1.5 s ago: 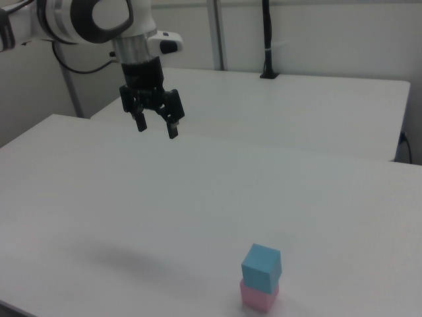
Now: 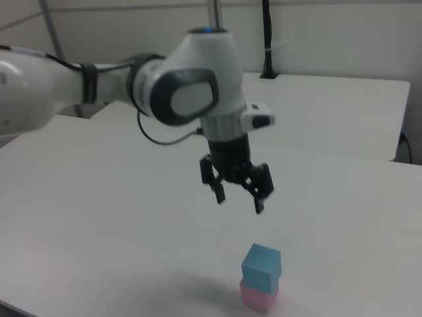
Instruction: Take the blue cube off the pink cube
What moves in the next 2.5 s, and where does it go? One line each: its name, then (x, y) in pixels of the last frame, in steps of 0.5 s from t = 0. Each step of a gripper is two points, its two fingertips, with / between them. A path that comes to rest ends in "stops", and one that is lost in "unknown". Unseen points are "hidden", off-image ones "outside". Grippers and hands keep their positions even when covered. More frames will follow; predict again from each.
blue cube: (262, 268) (262, 268) (258, 267) (264, 254) (276, 235) (288, 215)
gripper: (259, 210)/(224, 201) (279, 249)/(240, 242) (280, 267)/(242, 261) (276, 257)/(252, 253) (288, 210)/(267, 205) (301, 219)/(282, 216)

